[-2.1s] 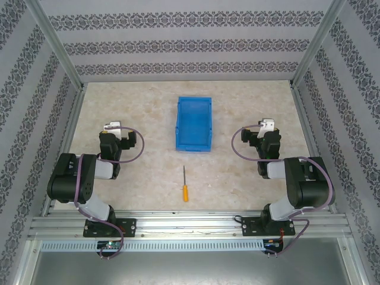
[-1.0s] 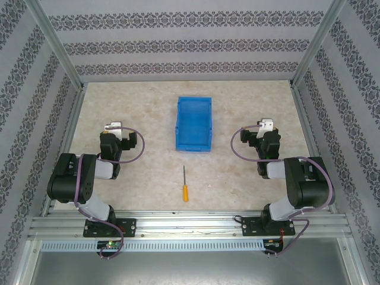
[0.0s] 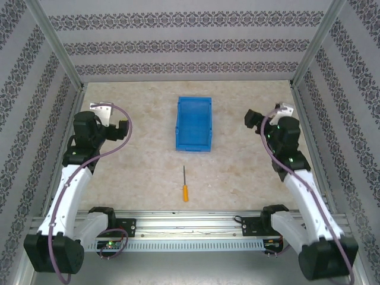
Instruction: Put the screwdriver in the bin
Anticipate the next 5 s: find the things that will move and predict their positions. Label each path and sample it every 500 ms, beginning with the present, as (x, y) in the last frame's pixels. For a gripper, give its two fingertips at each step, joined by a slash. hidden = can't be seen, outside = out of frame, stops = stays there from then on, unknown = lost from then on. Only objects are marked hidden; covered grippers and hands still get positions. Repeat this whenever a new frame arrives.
orange-handled screwdriver: (185, 185) (185, 185) (185, 185) hidden hidden (183, 185) (183, 185) (183, 184) (187, 178) (198, 159) (202, 134)
left gripper: (95, 121)/(124, 120) (94, 137)/(122, 137) (95, 140)/(123, 140) (95, 141)/(123, 141) (96, 140)/(123, 141) (96, 140)/(124, 141) (96, 139)/(124, 140) (96, 138)/(123, 139) (96, 138)/(124, 140) (102, 143)/(130, 148) (104, 148)/(131, 155)
right gripper: (249, 116)/(275, 123) (214, 157)/(241, 155) (185, 192)/(209, 190) (178, 195)/(199, 192) (180, 195)/(194, 193) (182, 195)/(189, 194) (183, 195)/(189, 194) (183, 195)/(189, 193) (188, 188)/(194, 187) (200, 169)/(206, 168) (200, 144)/(206, 144)

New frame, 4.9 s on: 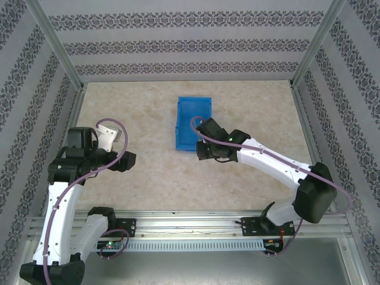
orange-handled screwdriver: (204, 138) (194, 121) (189, 119) (188, 123) stops
left gripper: (104, 148)/(131, 155) (104, 150)/(131, 157) (104, 150)/(131, 157) (104, 150)/(131, 157) (104, 150)/(131, 157) (104, 149)/(131, 157) (104, 147)/(131, 154) (107, 142)/(134, 148) (108, 140)/(135, 142) (107, 140)/(133, 140) (105, 138)/(132, 138)
right gripper: (202, 148)/(208, 147) (192, 131)/(198, 130) (188, 128)/(194, 128) (186, 131)/(192, 131) (186, 131)/(197, 130) (185, 127)/(204, 126) (191, 123)/(215, 123) (209, 134)/(235, 136) (226, 144)/(254, 144) (237, 144)/(268, 143) (241, 139)/(274, 139)

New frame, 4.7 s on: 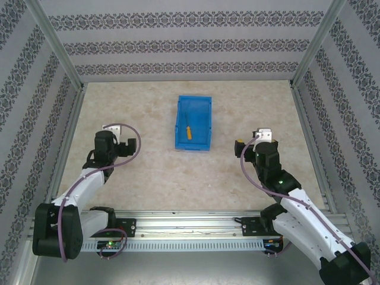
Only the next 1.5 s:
left gripper: (106, 140)/(132, 140) (105, 137)/(132, 137) (104, 134)/(131, 133) (103, 132)/(131, 131)
right gripper: (239, 141)/(273, 141) (242, 137)/(274, 137) (245, 134)/(275, 134) (247, 131)/(275, 131)

